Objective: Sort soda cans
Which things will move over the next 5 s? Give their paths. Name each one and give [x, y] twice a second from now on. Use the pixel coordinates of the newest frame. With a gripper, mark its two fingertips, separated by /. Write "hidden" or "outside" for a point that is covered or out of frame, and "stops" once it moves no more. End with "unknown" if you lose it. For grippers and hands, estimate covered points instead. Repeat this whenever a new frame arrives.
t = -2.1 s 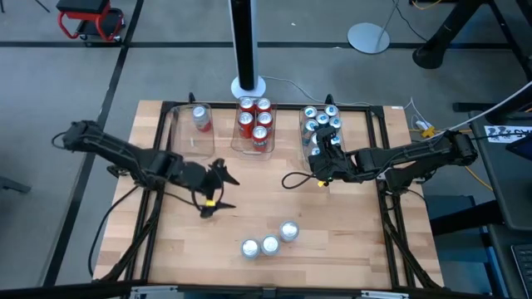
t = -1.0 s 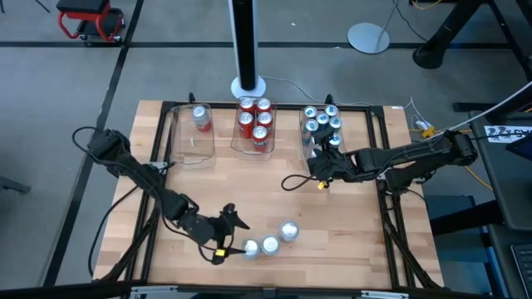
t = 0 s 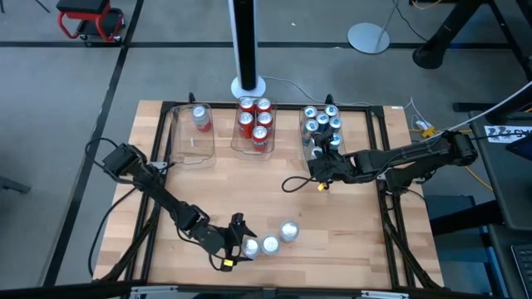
silver soda can: [251, 248] [244, 231] [231, 193] [212, 141] [202, 127] [201, 131] stops
robot's left gripper: [258, 238]/[254, 260] [256, 238]/[253, 256] [239, 186]/[243, 205] [207, 122]/[221, 134] [194, 118]/[210, 125] [195, 125]/[210, 129] [196, 128]/[210, 131] [193, 126]/[208, 128] [192, 127]/[208, 129] [193, 127]/[209, 129] [194, 120]/[210, 124]

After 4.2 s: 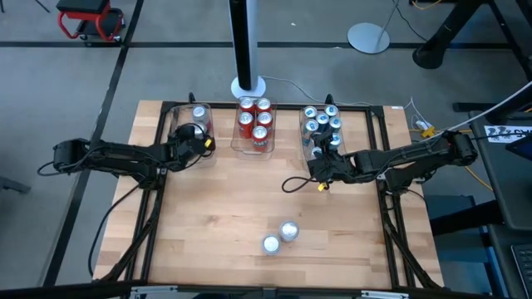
robot's left gripper: [193, 128]/[209, 130] [193, 126]/[209, 129] [193, 114]/[210, 118] [222, 129]/[230, 142] [243, 180]/[237, 200] [260, 218]/[251, 240] [268, 228]/[261, 249] [274, 226]/[268, 247] [276, 230]/[270, 250] stops

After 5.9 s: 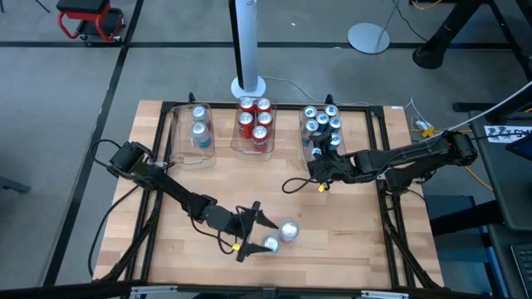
silver soda can: [270, 244] [270, 244] [270, 244] [270, 244] [270, 244] [271, 243] [272, 239] [269, 228] [243, 177] [217, 145] [205, 143]
robot's left gripper: [279, 230]/[274, 251] [278, 222]/[276, 242] [274, 239]/[270, 253] [275, 232]/[270, 255] [274, 232]/[269, 256] [276, 233]/[272, 256] [279, 231]/[276, 250] [274, 221]/[274, 239] [243, 167]/[252, 182] [212, 135]/[226, 145] [200, 135]/[215, 140]

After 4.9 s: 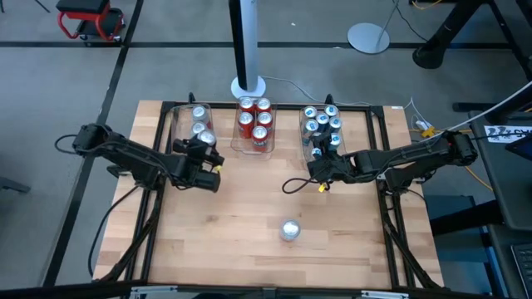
robot's left gripper: [201, 134]/[216, 140] [196, 139]/[210, 143] [198, 141]/[212, 144] [198, 141]/[212, 144] [198, 141]/[212, 143] [196, 140]/[215, 143] [196, 141]/[215, 144] [200, 132]/[220, 141] [232, 154]/[239, 175] [242, 166]/[246, 188] [268, 193]/[268, 217]

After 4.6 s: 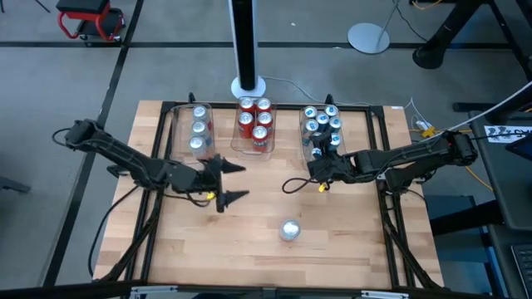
silver soda can: [290, 230] [290, 230] [290, 230] [290, 230] [290, 229] [287, 222] [247, 168] hidden hidden hidden hidden
robot's left gripper: [246, 169]/[249, 191] [274, 197]/[274, 221] [291, 214]/[288, 239] [299, 216]/[296, 240] [298, 218]/[295, 240] [295, 215]/[293, 234] [250, 154]/[260, 170] [206, 105]/[222, 115] [185, 97]/[201, 103] [180, 100]/[196, 104] [178, 107]/[193, 110]

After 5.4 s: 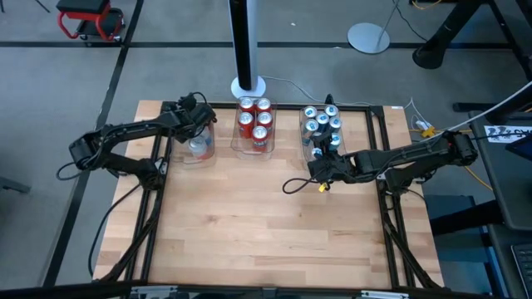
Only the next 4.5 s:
robot's left gripper: [177, 107]/[194, 110] [176, 107]/[193, 110] [178, 98]/[196, 102] [220, 118]/[230, 133] [231, 148]/[234, 167] [235, 159]/[236, 178] [235, 170]/[234, 189] [233, 172]/[233, 189] [226, 176]/[222, 195] [221, 173]/[216, 192]
robot's right gripper: [315, 153]/[311, 136] [315, 153]/[311, 136] [315, 153]/[311, 136] [315, 153]/[311, 136] [313, 155]/[309, 138] [294, 158]/[289, 142] [306, 164]/[304, 147] [323, 166]/[325, 149] [326, 174]/[330, 157] [331, 177]/[336, 160]

